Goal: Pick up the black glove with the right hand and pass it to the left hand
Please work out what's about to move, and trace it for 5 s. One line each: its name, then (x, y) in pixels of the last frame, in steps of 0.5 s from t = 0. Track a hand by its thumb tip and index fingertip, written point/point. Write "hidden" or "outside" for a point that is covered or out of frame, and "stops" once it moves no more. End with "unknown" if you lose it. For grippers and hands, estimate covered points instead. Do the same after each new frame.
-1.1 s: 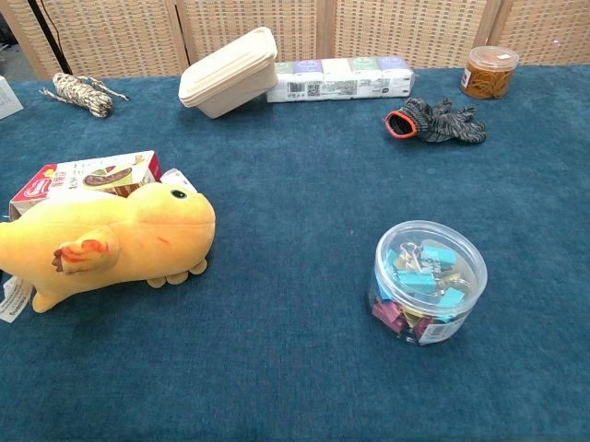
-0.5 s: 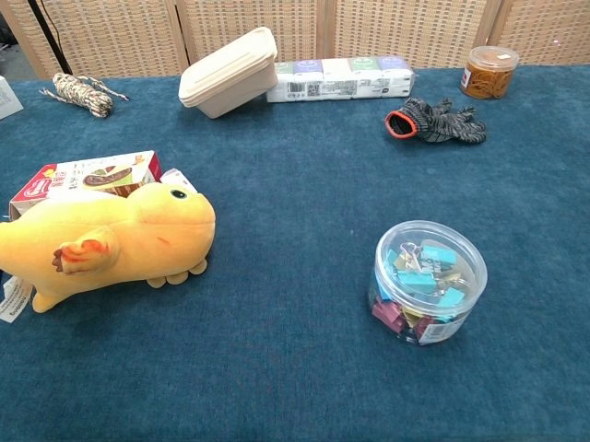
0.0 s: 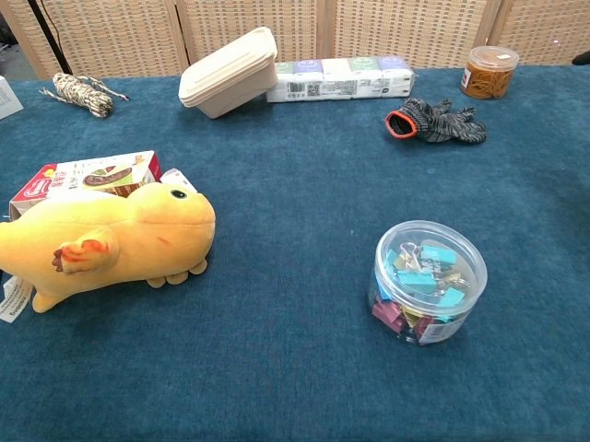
black knit glove with orange cuff: (435, 122) (435, 122) (435, 122) (435, 122) (435, 122) (434, 123) (423, 116) (390, 110) (372, 93) (372, 84) (358, 88)
left robot hand: outside outside outside outside outside outside outside (0, 157)/(18, 60) (37, 170)/(125, 65) (128, 184)/(219, 69) (173, 177)/(259, 63)
right robot hand: (588, 158)/(572, 62) (503, 166)/(480, 83) (462, 157)/(444, 86) (431, 146)/(419, 86) (435, 150)/(419, 100) (439, 132)/(427, 107) (429, 120)/(419, 95) (399, 117)/(385, 90) (382, 95)/(366, 67) (379, 79)/(363, 50) (367, 87)/(350, 55)

